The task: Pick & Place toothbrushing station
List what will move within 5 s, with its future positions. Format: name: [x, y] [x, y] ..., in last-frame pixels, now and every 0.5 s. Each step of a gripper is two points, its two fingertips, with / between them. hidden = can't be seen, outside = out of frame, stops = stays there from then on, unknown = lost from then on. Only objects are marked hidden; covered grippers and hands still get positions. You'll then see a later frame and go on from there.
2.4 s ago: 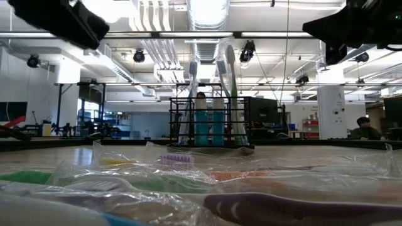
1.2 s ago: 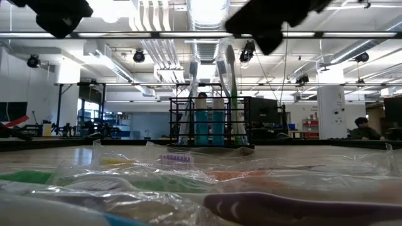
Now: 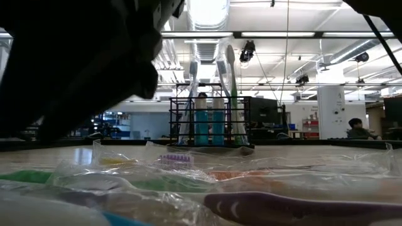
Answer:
green and white wrapped toothbrush: [104, 181] [101, 151] [98, 121] [95, 97] hidden hidden hidden hidden [351, 14] [349, 23] [334, 16]
robot's left gripper: [86, 36]/[84, 34] [86, 36]/[84, 34] [86, 36]/[84, 34] [86, 37]/[84, 34] [79, 39]/[77, 36] [79, 51]/[77, 48] [85, 49]/[84, 46] [90, 32]/[88, 30] outside outside [100, 2]/[100, 1]
robot's right gripper: outside/[38, 136] [2, 197]/[46, 189] [21, 189]/[24, 189] [22, 43]/[24, 45] outside outside outside outside outside outside [334, 0]/[334, 1]

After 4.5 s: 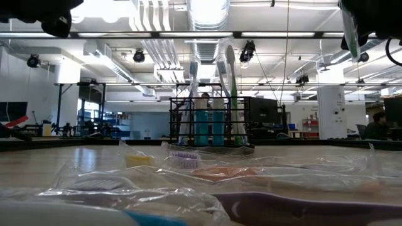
green and white wrapped toothbrush: [349, 23] [334, 16] [318, 10] [276, 7] [217, 6] [211, 6] [208, 6] [197, 2] [193, 35] [190, 68] [186, 95]
robot's left gripper: outside [100, 2]/[100, 1] outside outside outside outside outside outside [180, 5]/[180, 4] [188, 45]/[189, 44] [194, 87]/[194, 87]
robot's right gripper: outside [334, 0]/[334, 1] outside outside outside outside outside outside outside [295, 15]/[295, 15] [296, 17]/[296, 17]

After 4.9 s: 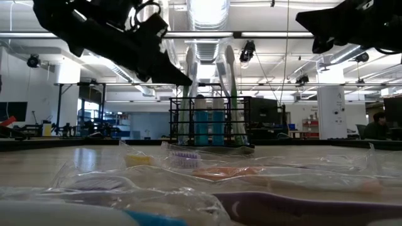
robot's left gripper: [192, 81]/[193, 81] [191, 86]/[193, 86] [179, 60]/[184, 52] [130, 3]/outside [111, 20]/[111, 19] [107, 35]/[107, 35] [104, 38]/[103, 37] [100, 35]/[99, 34] stops
robot's right gripper: [296, 16]/[296, 16] [296, 16]/[295, 16] [295, 17]/[295, 17] [297, 13]/[297, 13] [311, 5]/[310, 5] [318, 11]/[318, 11] [319, 15]/[319, 16] [315, 28]/[315, 29] [318, 24]/[318, 24] [315, 26]/[315, 27] [312, 39]/[312, 40]

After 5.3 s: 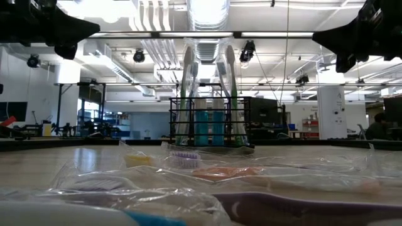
purple and white wrapped toothbrush: [265, 163] [265, 163] [265, 163] [265, 163] [265, 163] [265, 163] [265, 163] [265, 163] [278, 163] [274, 124] [262, 42]
robot's left gripper: [99, 34]/[99, 33] [100, 29]/[100, 29] [96, 53]/[96, 52] stops
robot's right gripper: [312, 37]/[312, 37] [308, 50]/[308, 50] [305, 56]/[305, 56] [307, 46]/[307, 46] [289, 55]/[289, 56] [289, 44]/[286, 51] [326, 108]/[315, 114] [386, 155]/[354, 154] outside/[375, 187] [383, 160]/[380, 160] [286, 45]/[285, 46]

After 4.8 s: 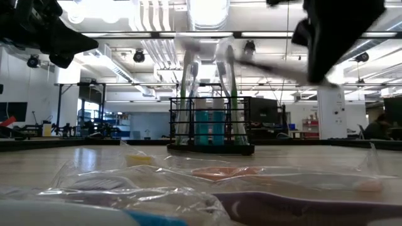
purple and white wrapped toothbrush: [258, 64] [269, 9] [295, 8] [318, 6] [327, 8] [328, 13] hidden hidden hidden hidden hidden
robot's left gripper: [97, 50]/[96, 49] [97, 50]/[96, 49] [97, 50]/[96, 49] [97, 31]/[96, 31] [96, 29]/[96, 28] [110, 26]/[109, 25] outside outside outside outside outside
robot's right gripper: [318, 88]/[317, 89] [272, 24]/[271, 25] [291, 16]/[290, 17] [316, 17]/[315, 17] [325, 20]/[324, 21] [326, 29]/[325, 30] [316, 10]/[316, 11] outside outside outside outside

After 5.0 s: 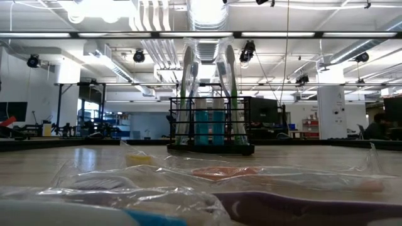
purple and white wrapped toothbrush: hidden hidden [167, 6] [170, 35] [178, 46] [184, 63] [186, 82] [185, 88] [182, 87] [181, 90] [180, 93]
robot's left gripper: outside outside outside [175, 33]/[175, 32] [194, 49]/[194, 48] [193, 60]/[193, 60] [197, 89]/[197, 89] [196, 90]/[198, 90] [196, 83]/[200, 78] [192, 71]/[197, 64] [188, 85]/[192, 81]
robot's right gripper: outside outside outside [273, 23]/[272, 25] [265, 25]/[265, 26] stops

